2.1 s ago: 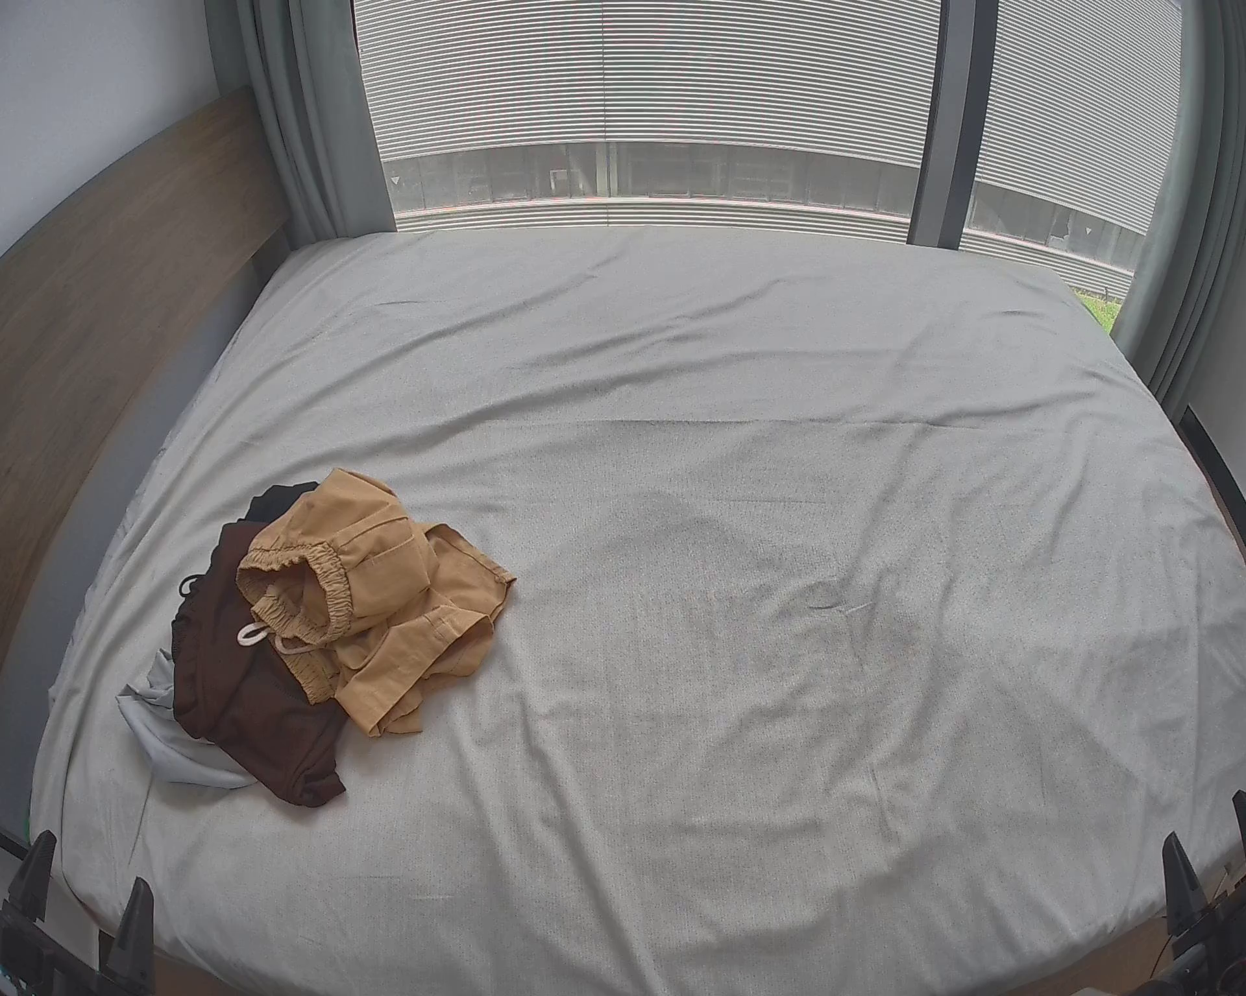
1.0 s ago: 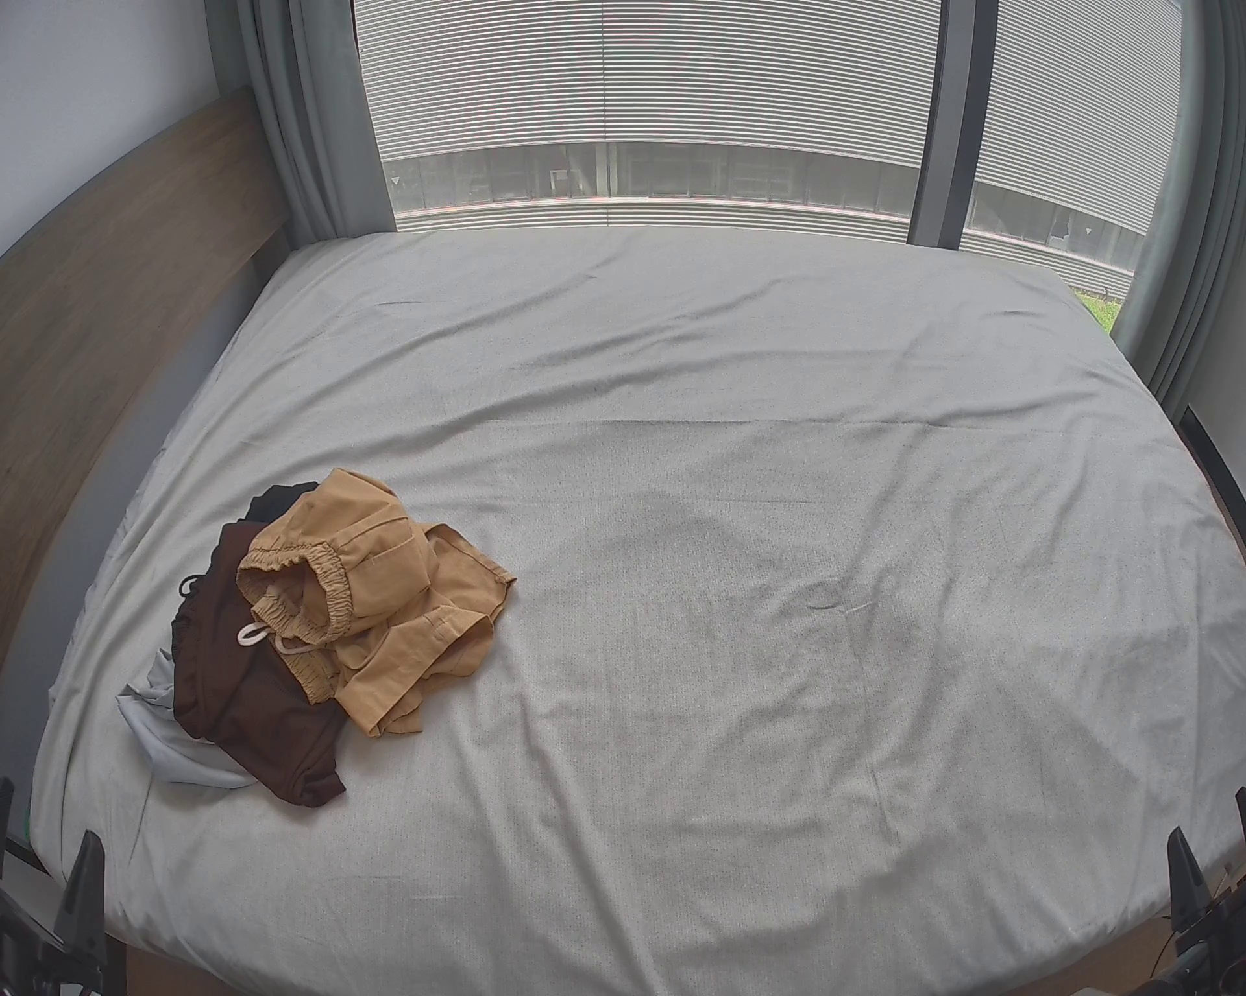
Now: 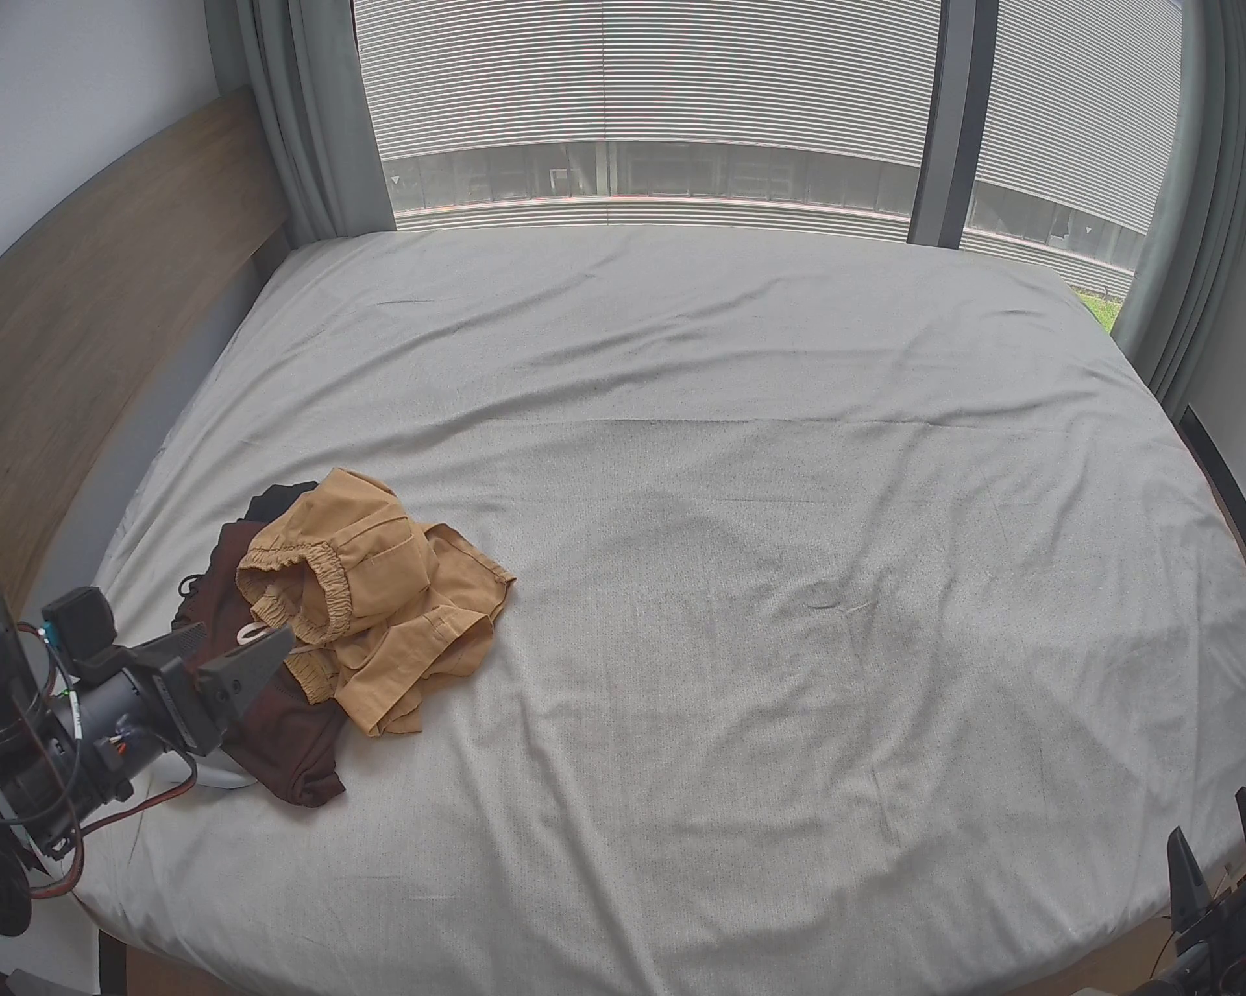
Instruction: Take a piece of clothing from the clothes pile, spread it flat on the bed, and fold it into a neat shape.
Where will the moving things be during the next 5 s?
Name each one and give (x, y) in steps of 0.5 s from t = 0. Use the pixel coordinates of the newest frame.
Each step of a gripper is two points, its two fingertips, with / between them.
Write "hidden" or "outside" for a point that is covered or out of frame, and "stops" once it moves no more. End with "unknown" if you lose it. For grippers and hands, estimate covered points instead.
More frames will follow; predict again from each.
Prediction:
tan drawstring shorts: (376, 599) (376, 599) (376, 599) (376, 599) (376, 599) (376, 599) (378, 598) (383, 595) (389, 591) (403, 589) (461, 584)
robot's left gripper: (201, 625)/(283, 629) (243, 620)/(319, 607) (269, 610)/(338, 585) (291, 599)/(359, 573) (311, 578)/(376, 552) (327, 568)/(389, 537) (354, 552)/(364, 547) (381, 520)/(385, 517) (385, 509)/(387, 506) (420, 471)/(421, 466) (514, 453)/(514, 448)

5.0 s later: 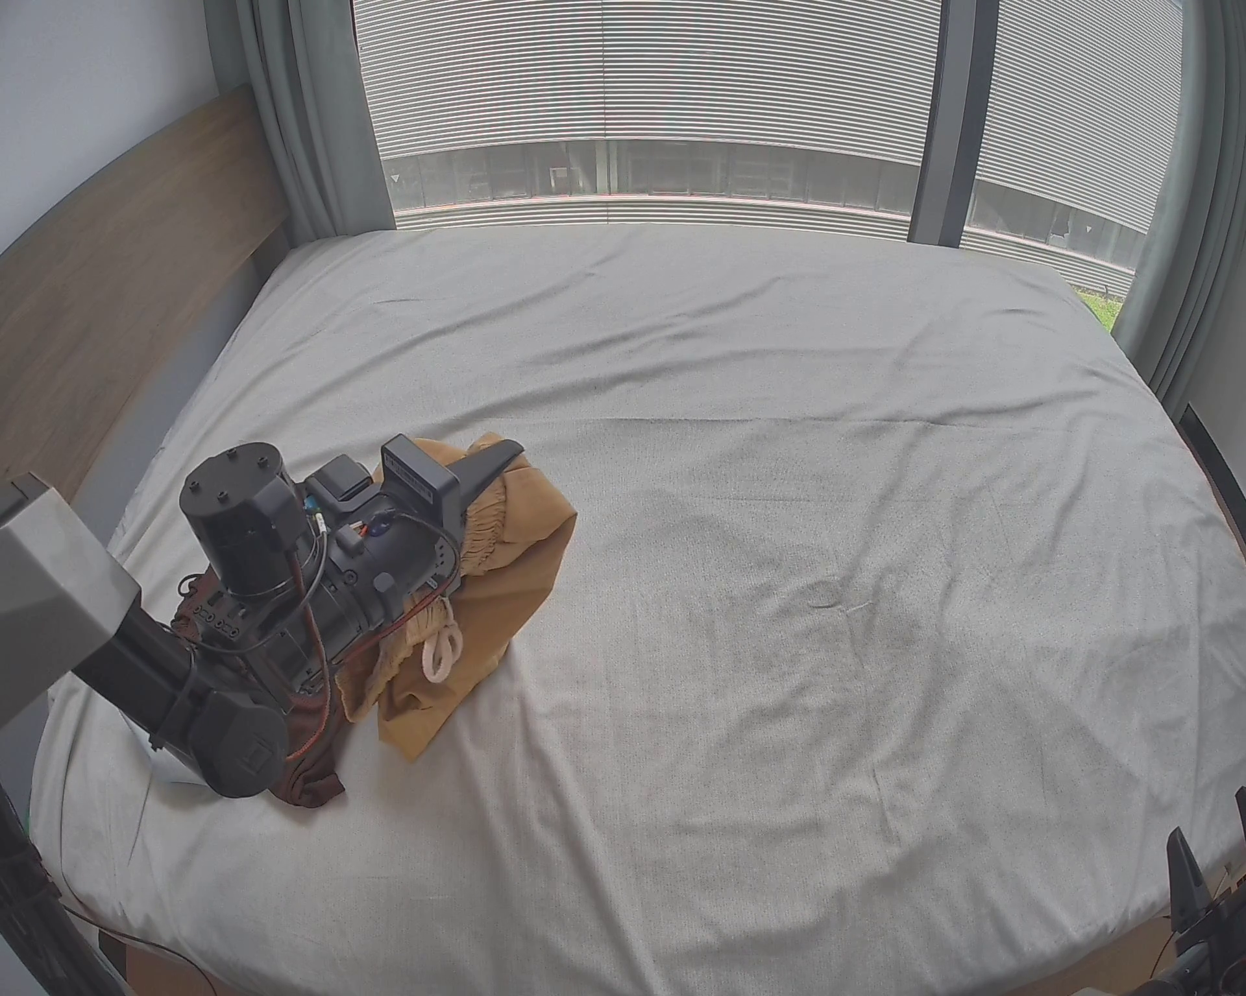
tan drawstring shorts: (461, 584) (524, 603) (586, 622) (669, 620) (751, 616) (815, 605) (811, 610) (729, 642) (679, 653) (649, 670) (632, 676)
robot's left gripper: (514, 453)/(514, 448) (565, 457)/(566, 451) (644, 446)/(643, 438) (697, 370)/(694, 361) (816, 332)/(813, 322) (849, 285)/(844, 273) (841, 315)/(837, 306) (720, 420)/(719, 412) (589, 458)/(589, 452) (507, 551)/(508, 550) (486, 573)/(487, 572)

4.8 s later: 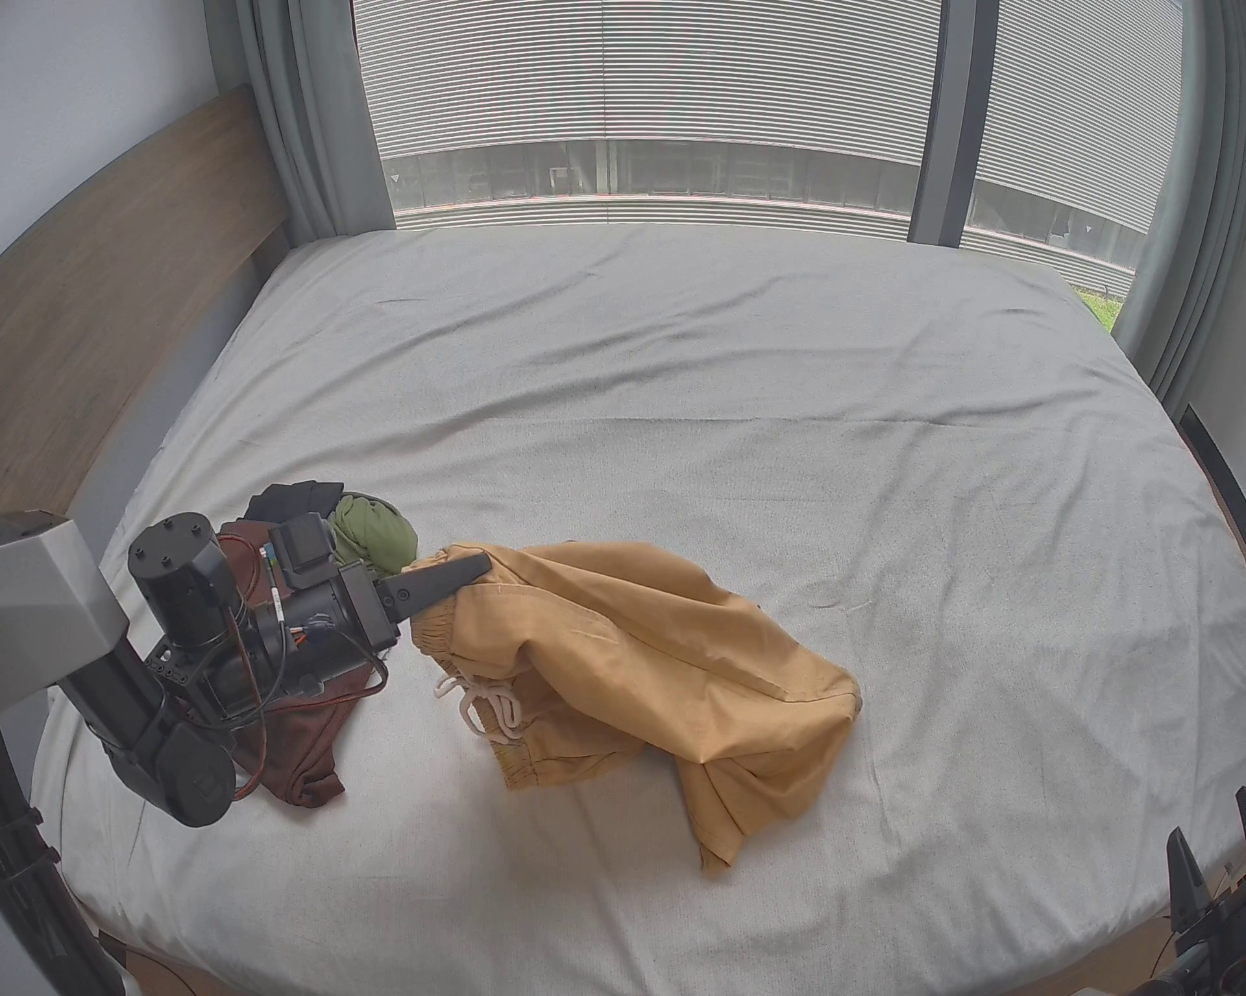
robot's left gripper: (482, 561)/(484, 560) (484, 571)/(486, 571) (477, 559)/(479, 558) (474, 549)/(476, 548) (468, 522)/(470, 521) (472, 529)/(474, 528) stops
robot's right gripper: (1180, 825)/(1242, 787) (1184, 820)/(1244, 786) (1193, 811)/outside outside (1078, 487)/(1119, 501) (946, 564)/(1002, 580) (916, 626)/(966, 649) (874, 664)/(924, 685) (830, 690)/(877, 716) (799, 690)/(844, 720) (787, 662)/(832, 694)

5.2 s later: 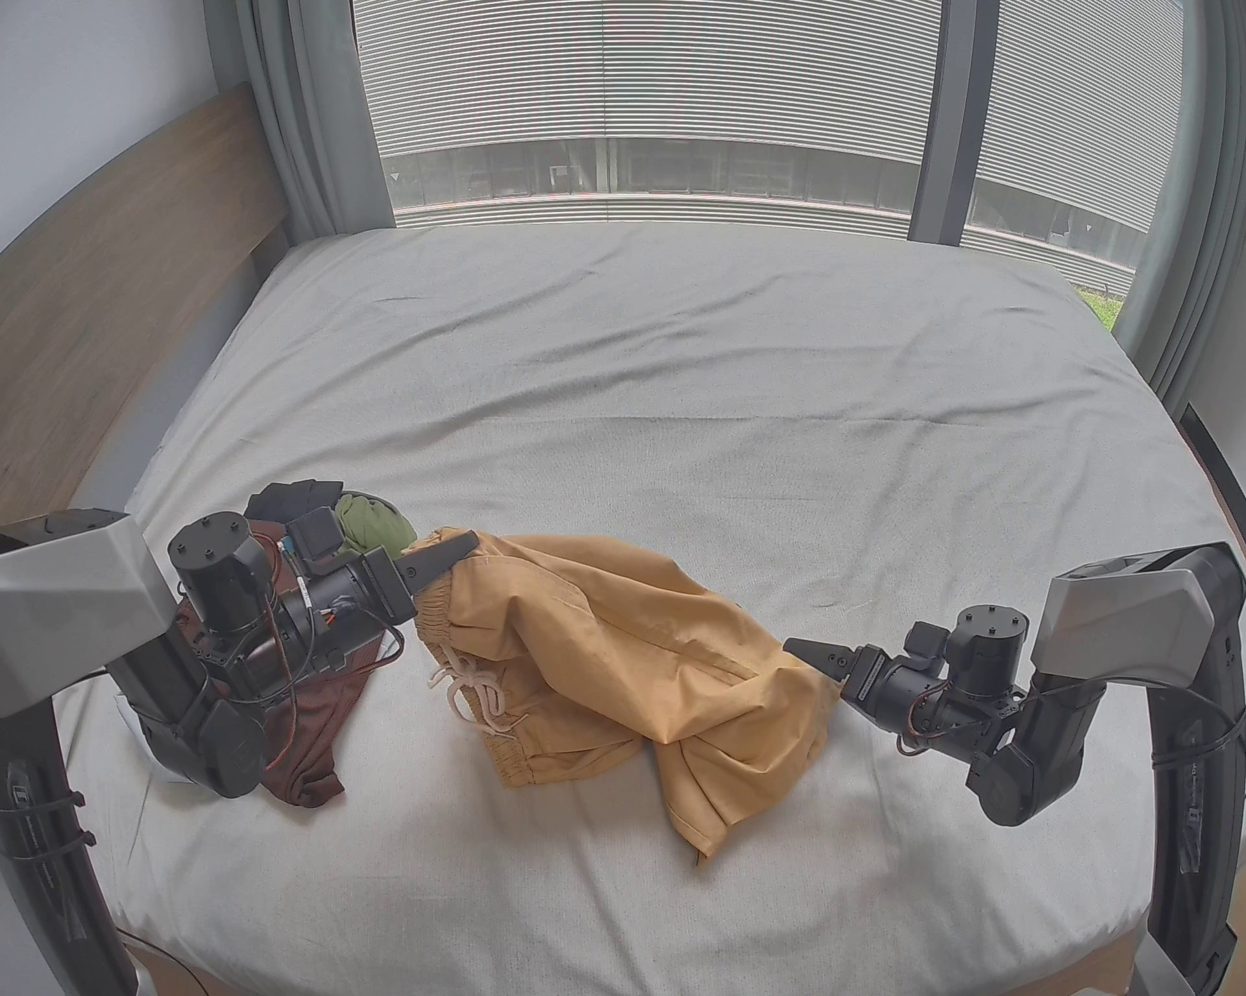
tan drawstring shorts: (621, 669) (621, 669) (621, 669) (622, 669) (627, 666) (633, 663) (641, 644) (649, 619) (656, 604) (663, 594) (664, 588)
robot's left gripper: (469, 538)/(472, 537) (470, 539)/(472, 538) (469, 538)/(471, 537) (469, 539)/(472, 538) (471, 539)/(473, 538) (471, 537)/(473, 536) (459, 495)/(461, 493) (441, 466)/(443, 464) (432, 456)/(434, 454) (424, 456)/(426, 454) (402, 450)/(404, 448)
robot's right gripper: (790, 641)/(831, 674) (799, 616)/(833, 655) (772, 643)/(808, 678) (771, 625)/(806, 660) (775, 622)/(801, 648) (798, 623)/(800, 624) (854, 574)/(856, 576) (894, 540)/(895, 542) (928, 500)/(929, 502) (965, 464)/(966, 465) (981, 454)/(982, 456)

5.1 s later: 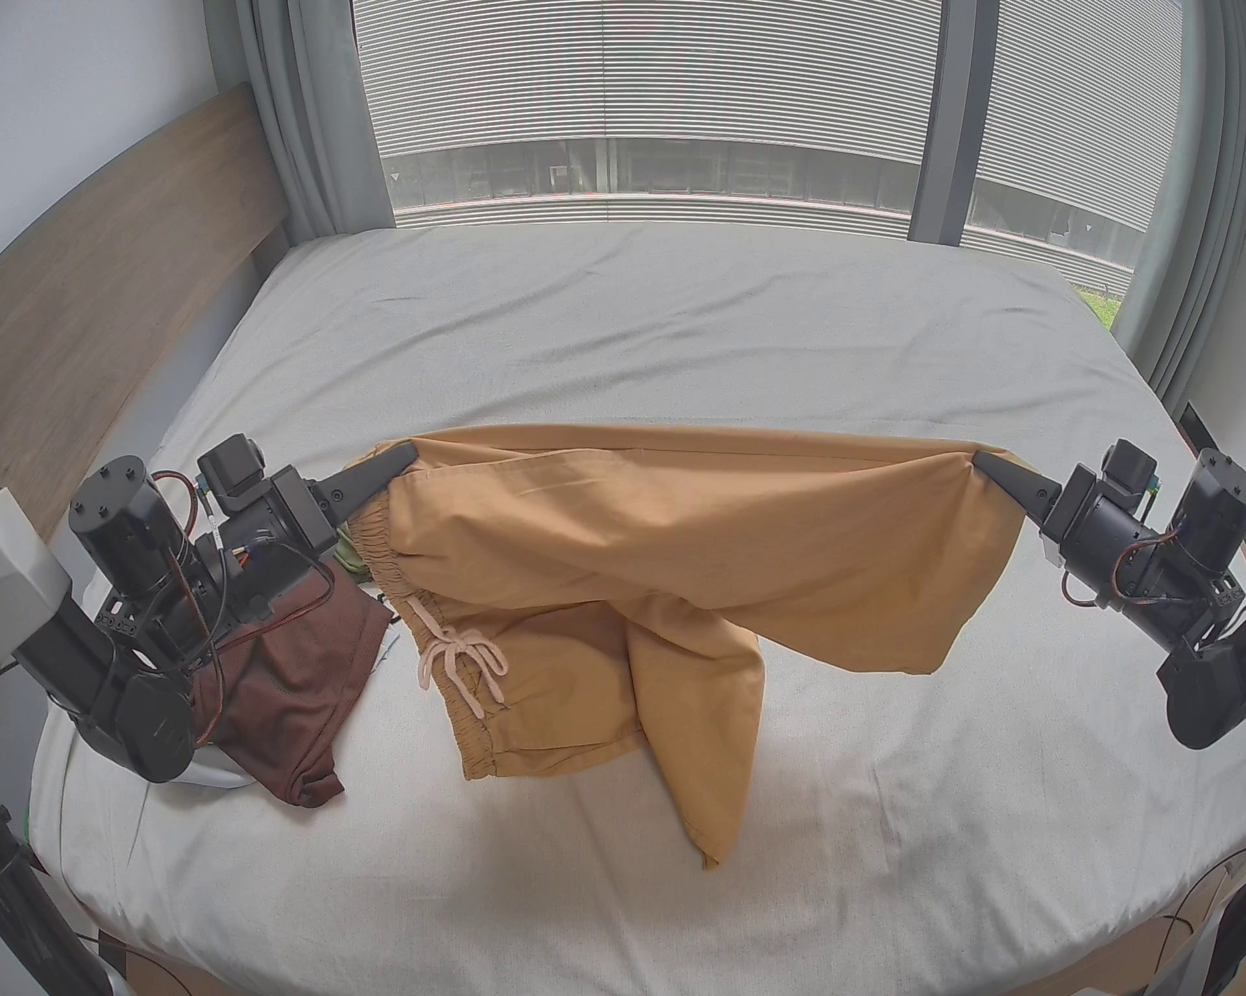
tan drawstring shorts: (664, 587) (664, 584) (657, 579) (640, 584) (632, 589) (631, 589) (631, 589) (627, 593) (624, 588) (612, 600) (598, 617)
robot's left gripper: (402, 450)/(403, 448) (402, 448)/(403, 446) (396, 445)/(398, 443) (370, 460)/(371, 458) (381, 476)/(383, 474) (397, 458)/(398, 456) (413, 452)/(415, 450) (423, 455)/(425, 453) (421, 447)/(423, 445) (394, 456)/(426, 418) (393, 496)/(431, 455)
robot's right gripper: (984, 453)/(984, 455) (990, 446)/(991, 448) (987, 444)/(988, 446) (960, 422)/(961, 424) (933, 435)/(935, 436) (900, 427)/(902, 429) (875, 430)/(876, 431) (853, 435)/(855, 437) (836, 425)/(837, 427) (822, 369)/(858, 396) (817, 465)/(859, 484)

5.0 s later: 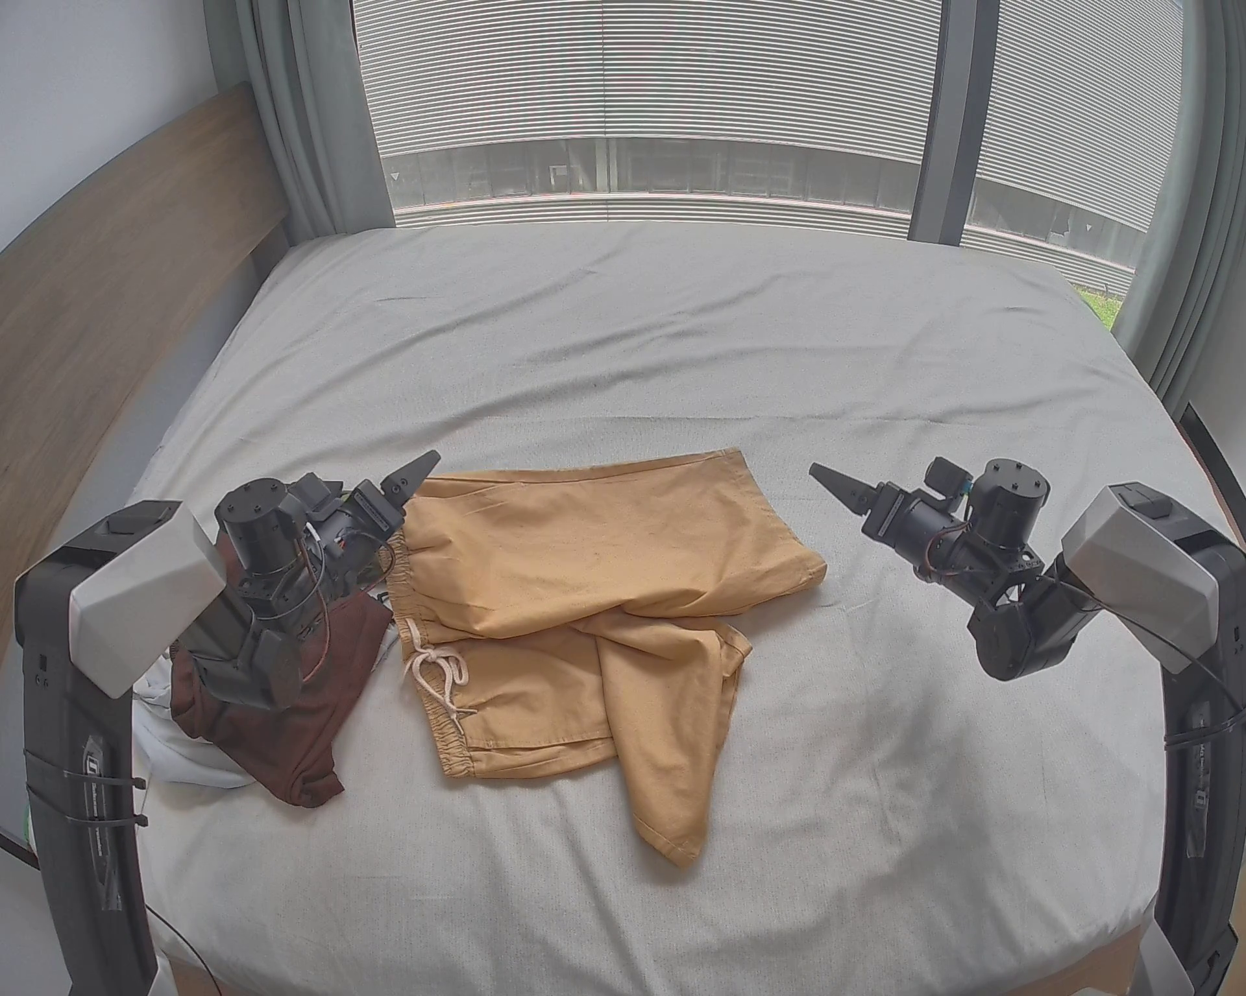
robot's left gripper: (393, 496)/(431, 455) (374, 536)/(422, 501) (368, 545)/(417, 517) (394, 555)/(443, 529) (395, 554)/(444, 527) (396, 551)/(445, 524) (396, 551)/(445, 524) stops
robot's right gripper: (817, 465)/(859, 484) (794, 544)/(838, 557) (762, 601)/(809, 611) (744, 648)/(793, 651) (729, 690)/(782, 667) (714, 685)/(768, 661) (733, 669)/(735, 668) (755, 680)/(758, 679) (818, 660)/(820, 659) (846, 616)/(849, 615) (819, 652)/(861, 646)

